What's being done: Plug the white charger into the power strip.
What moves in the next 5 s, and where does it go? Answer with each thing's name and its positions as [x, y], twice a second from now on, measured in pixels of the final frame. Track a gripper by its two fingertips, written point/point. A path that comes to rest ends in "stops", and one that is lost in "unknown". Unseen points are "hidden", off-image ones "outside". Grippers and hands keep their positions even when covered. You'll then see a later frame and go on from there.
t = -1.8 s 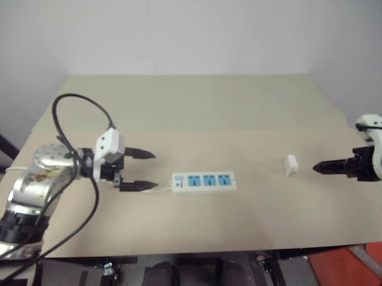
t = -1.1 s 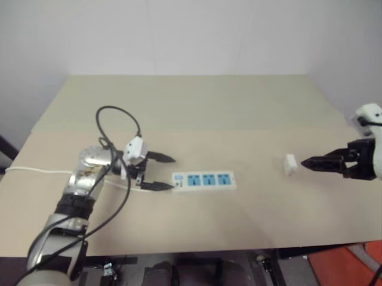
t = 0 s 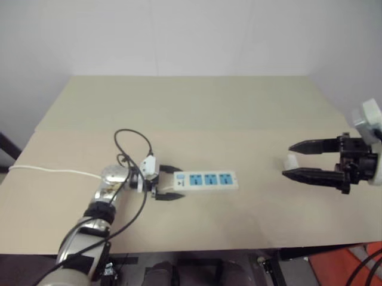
white power strip with blue sockets: [205, 181] [208, 181] [212, 181] [214, 182] [212, 186] [213, 189] [212, 188] [211, 188] [210, 188] [209, 188] [214, 189]
white charger: [290, 165] [294, 166] [298, 168] [299, 168] [295, 166] [292, 164] [288, 163] [285, 162] [282, 162] [278, 162] [257, 153]
left gripper: [183, 170]/[185, 196] [186, 169]/[187, 192] [190, 169]/[192, 192] [192, 171]/[193, 193] [190, 174]/[191, 197] [189, 177]/[192, 199] [189, 178]/[192, 200] [188, 179]/[191, 201] [186, 180]/[190, 201] [185, 180]/[189, 202] [190, 178]/[194, 200]
right gripper: [288, 149]/[282, 173] [287, 151]/[281, 175] [286, 151]/[279, 176] [289, 150]/[281, 173] [288, 138]/[284, 149] [288, 138]/[287, 141] [280, 148]/[279, 151] [272, 152]/[271, 156] [271, 154]/[269, 157] [269, 155]/[268, 159] [250, 145]/[247, 151]

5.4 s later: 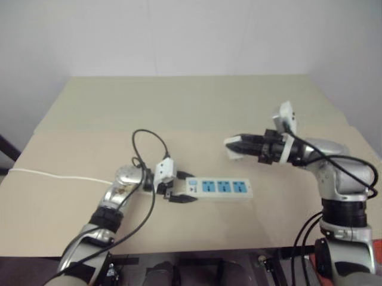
white power strip with blue sockets: [219, 189] [218, 191] [215, 192] [213, 193] stops
white charger: [234, 148] [213, 161] [200, 171] [196, 179] [200, 183] [205, 184] stops
left gripper: [195, 177]/[198, 199] [194, 180]/[197, 202] [192, 181]/[195, 204] [189, 183]/[193, 206] [190, 184]/[194, 207] [190, 184]/[194, 207] [188, 184]/[193, 207] [189, 184]/[194, 207] [189, 184]/[193, 207] [189, 184]/[193, 209] [189, 184]/[193, 210]
right gripper: [229, 138]/[225, 145] [209, 151]/[206, 161] [195, 163]/[193, 173] [191, 171]/[190, 182] [196, 174]/[194, 185] [201, 177]/[199, 187] [199, 177]/[198, 187] [201, 178]/[199, 188] [201, 177]/[200, 188] [202, 175]/[201, 192] [203, 173]/[202, 195]

